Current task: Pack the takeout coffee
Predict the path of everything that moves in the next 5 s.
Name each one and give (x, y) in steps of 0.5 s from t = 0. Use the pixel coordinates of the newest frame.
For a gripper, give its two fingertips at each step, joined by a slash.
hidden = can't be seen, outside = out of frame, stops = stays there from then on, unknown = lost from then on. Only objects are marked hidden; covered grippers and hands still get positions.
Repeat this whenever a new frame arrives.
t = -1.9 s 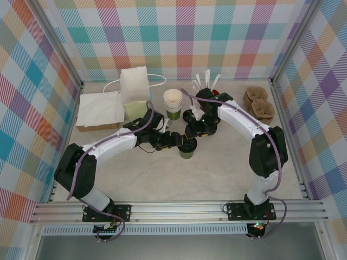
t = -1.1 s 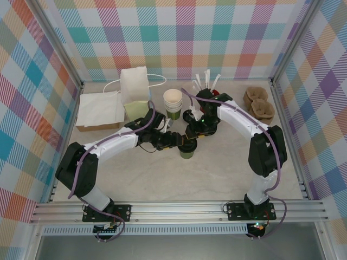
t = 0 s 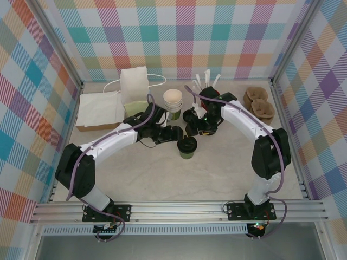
robot's left gripper: (170, 140)/(182, 138) (154, 130)/(170, 127) (139, 128)/(158, 123) (138, 128)/(156, 123) (137, 129)/(156, 124) (136, 129)/(155, 123) (135, 128)/(154, 123) (133, 128)/(152, 122) (132, 128)/(151, 122) stops
robot's right gripper: (188, 136)/(199, 134) (186, 138)/(202, 132) (182, 147)/(198, 139) (181, 151)/(197, 142) (181, 151)/(197, 142) (183, 151)/(198, 141) (186, 158)/(202, 149) (185, 155)/(198, 147) (183, 156)/(198, 146) (179, 151)/(194, 141) (181, 149)/(195, 141)

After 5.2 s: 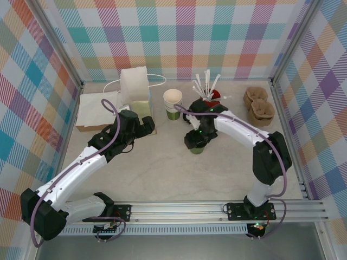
green cup with black lid: (197, 142) (232, 129) stops
brown pulp cup carrier: (259, 104) (259, 104) (259, 104) (259, 104) (259, 104) (259, 104) (261, 98) (265, 80) (227, 83) (206, 86) (198, 88)
robot's left gripper: (129, 128)/(149, 121) (129, 128)/(148, 121) (128, 127)/(148, 120) (127, 117)/(147, 111) (128, 115)/(148, 110) (128, 115)/(148, 110) (128, 115)/(148, 110) (138, 110)/(156, 106) (170, 91)/(185, 89) (181, 84)/(195, 81) (186, 82)/(196, 79)
robot's right gripper: (190, 145)/(204, 139) (223, 129)/(239, 128) (222, 130)/(241, 130) (231, 117)/(251, 117) (249, 112)/(263, 110) (252, 113)/(259, 111) (256, 112)/(257, 111) (260, 97)/(260, 97) (221, 107)/(222, 106) (205, 108)/(205, 108) (199, 110)/(200, 110)

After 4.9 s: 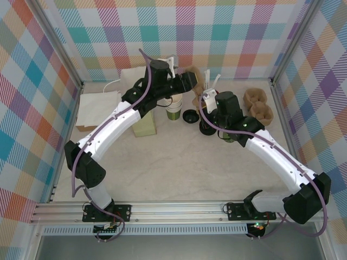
brown pulp cup carrier: (198, 88) (199, 88) (199, 91) (195, 102) (193, 111) (193, 113) (195, 113) (196, 114) (198, 114) (196, 106) (188, 95)
green paper bag with handles: (138, 102) (138, 102) (138, 102) (138, 102) (138, 102) (138, 102) (138, 102) (138, 102) (138, 102) (140, 105) (146, 112)
robot's left gripper: (186, 81)/(196, 78) (188, 82)/(193, 81) (189, 84)/(190, 84) (186, 93)/(186, 93) (183, 102)/(183, 102) (183, 102)/(183, 102) (182, 102)/(184, 102) (153, 91)/(165, 90) (112, 91)/(127, 89) (121, 93)/(121, 93) (133, 101)/(133, 101)
robot's right gripper: (200, 110)/(201, 110) (198, 110)/(199, 110) (195, 113)/(201, 110) (197, 123)/(209, 103) (191, 119)/(194, 99) (191, 120)/(191, 106) (191, 117)/(192, 109) (194, 116)/(195, 109) (196, 118)/(198, 111) (198, 114)/(200, 107) (187, 95)/(190, 88)

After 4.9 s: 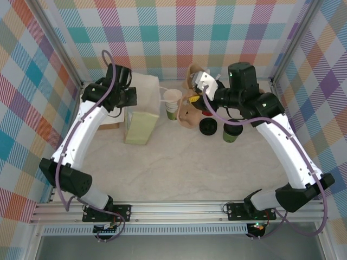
brown pulp cup carrier: (191, 96) (177, 91) (168, 100) (167, 107) (172, 107) (174, 108) (176, 111) (176, 116) (177, 119) (178, 123) (179, 132)
green paper bag with handles: (142, 108) (160, 125) (170, 127) (172, 128) (174, 130) (176, 130) stops
robot's left gripper: (129, 98)/(129, 98) (143, 114)/(144, 114) (153, 116)/(153, 116) (155, 118)/(155, 118) (157, 121)/(159, 121) (153, 128)/(159, 127) (154, 133)/(161, 132) (151, 132)/(158, 131) (155, 128)/(158, 128) (158, 129)/(160, 129) (158, 129)/(160, 129)
robot's right gripper: (190, 99)/(193, 92) (176, 93)/(179, 88) (168, 101)/(170, 98) (167, 108)/(169, 107) (173, 108)/(176, 106) (175, 109)/(178, 107) (176, 111)/(179, 108) (179, 116)/(182, 112) (179, 124)/(181, 119) (181, 124)/(184, 120) (179, 124)/(185, 116)

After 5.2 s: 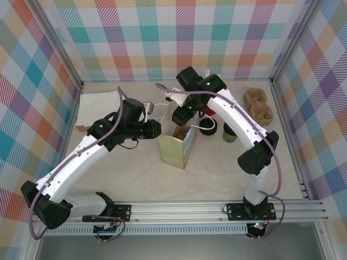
green cup with black lid: (232, 131) (232, 131) (232, 131) (232, 131) (232, 131) (232, 131) (232, 131) (232, 130) (232, 129) (231, 129) (227, 124)
brown pulp cup carrier: (180, 136) (180, 136) (180, 136) (180, 136) (180, 136) (178, 134) (173, 133) (171, 134) stops
green paper bag with handles: (178, 131) (178, 131) (178, 131) (178, 131) (178, 131) (178, 126) (174, 126) (171, 128) stops
robot's left gripper: (157, 129)/(160, 129) (151, 123)/(163, 123) (150, 94)/(166, 95) (165, 90)/(179, 97) (173, 94)/(179, 98) (165, 96)/(166, 97) (151, 101)/(152, 100) (146, 102)/(149, 102) (139, 102)/(151, 99) (127, 101)/(143, 97) (137, 97)/(151, 96)
robot's right gripper: (177, 121)/(184, 112) (185, 99)/(203, 86) (219, 112)/(240, 110) (226, 131)/(247, 131) (228, 135)/(248, 136) (228, 134)/(248, 136) (224, 139)/(243, 141) (222, 128)/(241, 130) (224, 128)/(240, 129) (225, 131)/(242, 132) (217, 122)/(235, 121)

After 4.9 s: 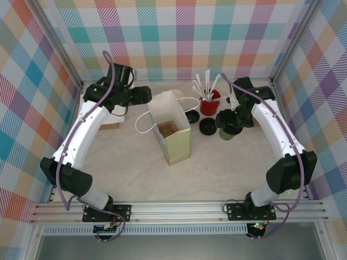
green cup with black lid: (231, 128) (210, 109) (181, 106) (174, 113) (175, 118) (176, 122) (177, 126) (176, 128) (175, 131) stops
green paper bag with handles: (170, 128) (170, 128) (171, 128) (174, 131) (175, 132) stops
robot's left gripper: (133, 97)/(147, 95) (144, 99)/(155, 99) (150, 102)/(156, 101) (153, 106)/(160, 105) (152, 108)/(159, 107) (152, 110)/(158, 109) (151, 110)/(158, 109) (149, 109)/(157, 108) stops
robot's right gripper: (220, 126)/(238, 126) (202, 108)/(220, 104) (172, 106)/(189, 101) (164, 114)/(181, 110) (161, 123)/(178, 118) (168, 126)/(185, 120) (171, 132)/(187, 125) (172, 137)/(187, 130) stops

